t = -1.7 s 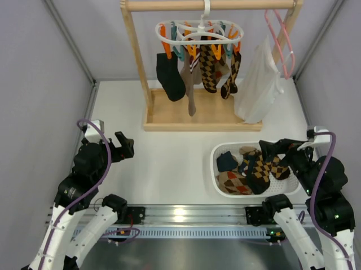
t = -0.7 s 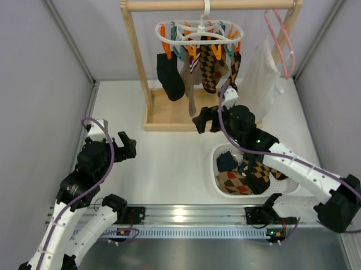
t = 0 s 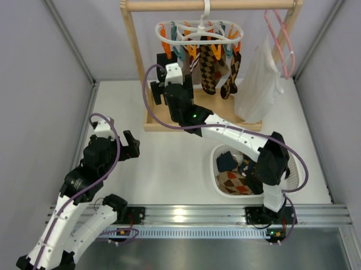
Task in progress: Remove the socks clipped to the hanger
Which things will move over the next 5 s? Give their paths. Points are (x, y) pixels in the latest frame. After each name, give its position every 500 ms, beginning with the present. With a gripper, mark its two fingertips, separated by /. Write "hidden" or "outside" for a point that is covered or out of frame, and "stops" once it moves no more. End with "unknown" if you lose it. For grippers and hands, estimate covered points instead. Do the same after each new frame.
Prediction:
black sock: (170, 76) (170, 76) (173, 76) (176, 77) (177, 83) (179, 88) (180, 91) (180, 93) (177, 94) (177, 117) (188, 133)
taupe sock with striped cuff: (192, 83) (192, 83) (194, 82) (195, 81) (197, 84) (200, 88) (202, 90) (204, 90) (200, 90) stops
brown and tan argyle sock: (231, 76) (231, 76) (233, 76) (232, 75) (229, 72) (232, 68) (228, 67) (229, 66) (230, 67) (231, 69) (232, 71)
tan and red argyle sock: (220, 63) (219, 63) (221, 63) (219, 62) (214, 60) (216, 57) (212, 56) (212, 55) (214, 56) (216, 57) (217, 58)
robot's left gripper: (118, 144)/(139, 142) (119, 144)/(139, 142) (112, 112)/(134, 109) (138, 56)/(160, 53) (160, 59)/(180, 57) (165, 60)/(184, 61) (171, 60)/(187, 62) (176, 59)/(188, 61) (177, 56)/(183, 57) (173, 55)/(178, 55) (161, 57)/(172, 58)
robot's right gripper: (159, 90)/(181, 85) (165, 84)/(181, 82) (178, 97)/(178, 97) (182, 95)/(183, 95) (182, 109)/(182, 109) (183, 113)/(183, 113) (181, 116)/(182, 116) (179, 118)/(179, 118) (177, 120)/(177, 120) (180, 125)/(180, 125) (191, 130)/(191, 130)

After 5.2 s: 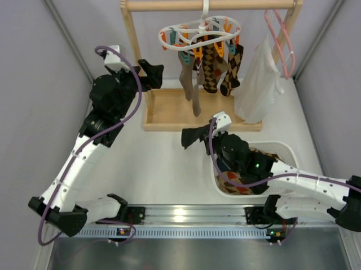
black sock: (193, 136) (231, 151) (239, 163) (243, 168) stops
taupe sock with striped cuff: (197, 89) (200, 90) (201, 90) (198, 90) (199, 90) (197, 90) (189, 93) (183, 94) (182, 97) (182, 101) (182, 107)
tan and red argyle sock: (218, 59) (208, 56) (212, 57) (214, 57) (213, 57) (213, 57) (213, 57) (213, 58) (216, 59) (218, 60) (220, 63)
robot's left gripper: (140, 67)/(162, 66) (118, 115)/(137, 113) (128, 139)/(147, 140) (128, 141)/(146, 143) (128, 142)/(146, 144) (130, 142)/(149, 143) (145, 99)/(163, 99) (185, 55)/(205, 58) (194, 55)/(214, 59) (187, 52)/(204, 54) (183, 49)/(202, 51)
robot's right gripper: (202, 134)/(202, 134) (238, 138)/(238, 138) (250, 149)/(256, 148) (231, 147)/(255, 143) (202, 118)/(222, 112) (199, 104)/(200, 104) (183, 115)/(183, 114) (177, 114)/(177, 114) (176, 121)/(176, 121) (177, 122)/(178, 122) (178, 127)/(178, 126)

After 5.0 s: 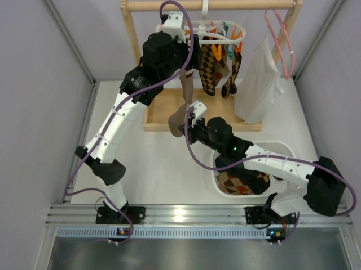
taupe sock with striped cuff: (182, 108) (182, 122) (191, 152) (228, 149) (246, 147) (250, 155) (252, 157) stops
brown and tan argyle sock: (232, 76) (235, 76) (234, 76) (225, 83) (229, 79) (228, 81) (228, 79) (227, 80) (227, 80) (222, 83) (214, 92)
tan and red argyle sock: (221, 63) (223, 63) (222, 63) (212, 69) (217, 66) (215, 68) (216, 68) (214, 68) (215, 69) (216, 70) (219, 71)
robot's left gripper: (183, 49)/(202, 51) (193, 53)/(199, 53) (193, 53)/(198, 53) (170, 54)/(190, 56) (153, 102)/(173, 105) (134, 130)/(153, 134) (130, 141)/(150, 144) (129, 142)/(150, 145) (129, 142)/(149, 145) (129, 142)/(149, 145) (141, 139)/(160, 142)
robot's right gripper: (178, 127)/(178, 127) (178, 131)/(178, 130) (190, 139)/(190, 139) (230, 138)/(230, 138) (253, 137)/(253, 137) (258, 148)/(259, 148) (246, 144)/(268, 144) (221, 111)/(240, 107) (224, 88)/(234, 86) (224, 91)/(224, 91) (210, 101)/(210, 101)

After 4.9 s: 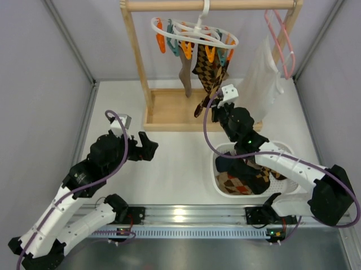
brown and tan argyle sock: (214, 92) (212, 96) (210, 103) (212, 103) (214, 103) (214, 101) (214, 101) (214, 101) (214, 102) (213, 103) (212, 105)
tan and red argyle sock: (219, 71) (218, 74) (222, 78) (221, 78) (220, 79) (219, 79) (220, 79) hidden hidden hidden (221, 82)
robot's left gripper: (138, 142)/(157, 144) (165, 99)/(184, 101) (209, 69)/(225, 73) (214, 60)/(228, 62) (211, 62)/(226, 63) (206, 55)/(221, 55) (221, 61)/(240, 64) (216, 63)/(236, 67) (216, 61)/(234, 65) (214, 61)/(233, 64) (214, 58)/(230, 61)
robot's right gripper: (210, 100)/(211, 100) (207, 106)/(207, 106) (209, 108)/(209, 108) (213, 112)/(213, 112) (214, 113)/(214, 112) (213, 113)/(213, 113) (211, 114)/(212, 114) (209, 115)/(209, 115) stops

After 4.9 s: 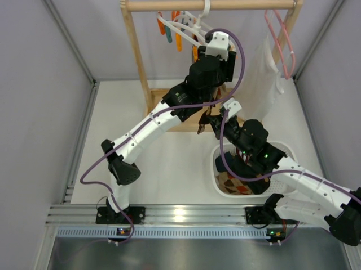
brown and tan argyle sock: (213, 104) (210, 111) (231, 131) (236, 150) (237, 155) (236, 157) stops
tan and red argyle sock: (221, 82) (219, 82) (217, 82) (220, 81) (221, 79) (223, 80) (221, 79) (223, 80) (221, 80) (223, 80) (225, 88)
robot's left gripper: (213, 59)/(230, 62) (222, 59)/(227, 59) (221, 62)/(225, 62) (208, 66)/(223, 68) (185, 81)/(209, 84) (157, 105)/(179, 108) (145, 120)/(165, 123) (134, 129)/(154, 134) (129, 139)/(150, 144) (132, 140)/(152, 146) (132, 141)/(153, 147)
robot's right gripper: (207, 116)/(208, 116) (209, 118)/(209, 117) (230, 125)/(230, 125) (240, 141)/(241, 141) (242, 146)/(243, 146) (237, 159)/(237, 159) (227, 167)/(240, 165) (227, 140)/(246, 136) (224, 103)/(236, 101) (221, 88)/(224, 87) (225, 93)/(226, 93)

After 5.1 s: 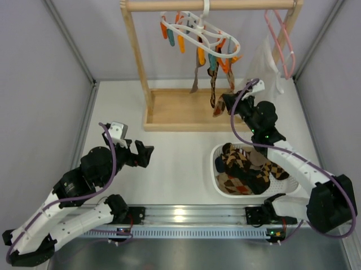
tan and red argyle sock: (226, 91) (209, 99) (179, 96) (172, 87) hidden hidden (161, 86) stops
robot's left gripper: (132, 141)/(153, 147) (132, 141)/(153, 147) (128, 140)/(149, 144) (99, 104)/(121, 102) (151, 61)/(179, 63) (167, 56)/(193, 59) (170, 57)/(190, 60) (170, 54)/(187, 57) (168, 53)/(181, 55) (167, 51)/(176, 53) (169, 52)/(175, 53)
robot's right gripper: (223, 94)/(223, 94) (200, 106)/(201, 106) (167, 106)/(167, 106) (155, 102)/(155, 102) (151, 99)/(151, 99) (149, 100)/(149, 99) (147, 101)/(147, 101) (149, 102)/(149, 102) (148, 103)/(149, 102) (149, 103)/(149, 103) (151, 106)/(151, 105)

